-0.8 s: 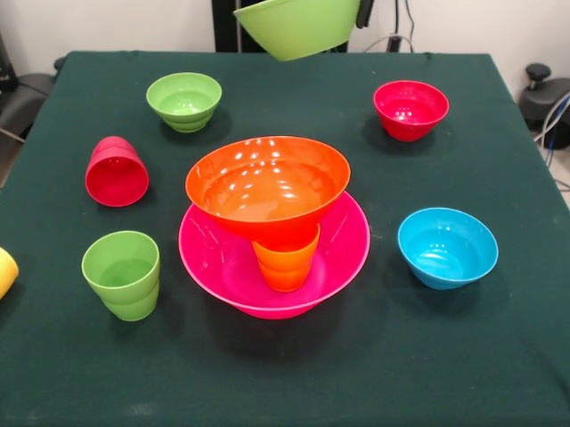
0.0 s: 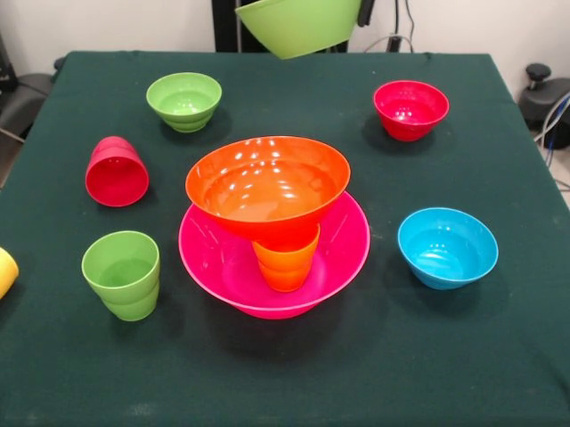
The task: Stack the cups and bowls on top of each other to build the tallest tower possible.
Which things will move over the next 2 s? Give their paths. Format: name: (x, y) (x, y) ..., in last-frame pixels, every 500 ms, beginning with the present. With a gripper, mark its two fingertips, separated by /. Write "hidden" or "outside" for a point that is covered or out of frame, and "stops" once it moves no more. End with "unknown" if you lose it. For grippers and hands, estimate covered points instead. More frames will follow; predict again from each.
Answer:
large green bowl: (301, 19) (259, 36) (238, 48) (251, 38) (262, 28)
black robot gripper: (354, 23)/(363, 25) (310, 45)/(318, 47) (289, 57)/(297, 59) (303, 44)/(312, 46) (315, 33)/(324, 35)

